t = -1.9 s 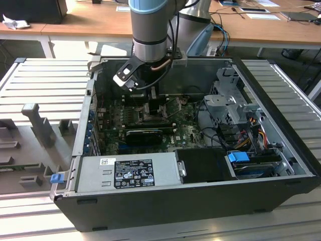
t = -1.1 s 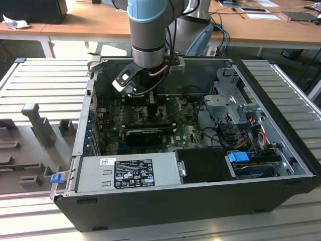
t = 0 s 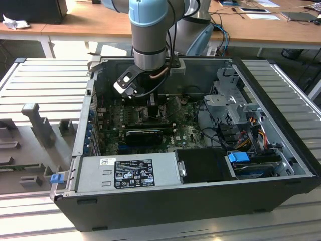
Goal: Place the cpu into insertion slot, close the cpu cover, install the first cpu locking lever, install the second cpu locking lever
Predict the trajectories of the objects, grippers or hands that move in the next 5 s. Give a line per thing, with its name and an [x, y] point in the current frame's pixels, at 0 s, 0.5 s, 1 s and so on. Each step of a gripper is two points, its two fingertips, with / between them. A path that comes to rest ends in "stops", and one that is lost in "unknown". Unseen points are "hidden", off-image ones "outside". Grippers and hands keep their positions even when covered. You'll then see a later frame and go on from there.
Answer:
gripper: [152, 120]/[151, 110] [152, 121]/[151, 110] [152, 121]/[151, 110] [152, 121]/[151, 109] [152, 118]/[151, 107] [152, 115]/[152, 110] [152, 112]/[152, 112] [152, 111]/[152, 111] [152, 111]/[152, 111] [155, 110]/[155, 110] [156, 105]/[156, 105]

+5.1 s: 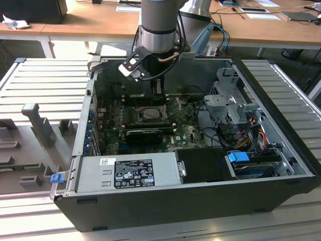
gripper: [156, 105]/[156, 105] [158, 104]/[158, 104] [159, 104]/[159, 104] [159, 102]/[159, 102] [159, 99]/[159, 99] [160, 96]/[160, 96] [161, 95]/[161, 95] [163, 95]/[163, 95] [166, 95]/[166, 95] [169, 96]/[169, 96] [172, 98]/[172, 98]

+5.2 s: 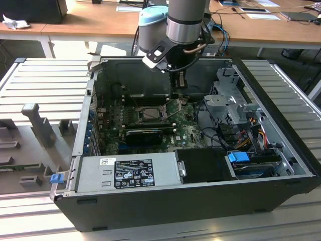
metal CPU socket cover: [172, 107] [172, 107] [172, 107] [172, 107] [172, 107] [171, 106] [169, 106] [167, 106] [165, 105] [164, 105] [160, 107]
gripper: [174, 99]/[174, 99] [177, 100]/[177, 100] [183, 101]/[183, 101] [186, 102]/[186, 102] [187, 104]/[187, 104] [183, 104]/[183, 104] [181, 104]/[181, 104] [177, 104]/[177, 104] [174, 104]/[174, 104] [172, 104]/[171, 104] [168, 104]/[168, 104]

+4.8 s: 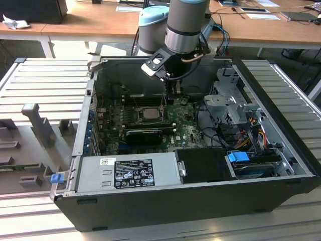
metal CPU socket cover: [162, 105] [156, 110] [152, 113] stops
gripper: [169, 104]/[169, 104] [167, 104]/[167, 104] [165, 105]/[165, 105] [164, 106]/[164, 106] [155, 108]/[155, 108] [153, 108]/[153, 108] [151, 108]/[151, 108] [151, 107]/[151, 107] [151, 105]/[151, 105] [151, 102]/[151, 102] [151, 100]/[151, 100]

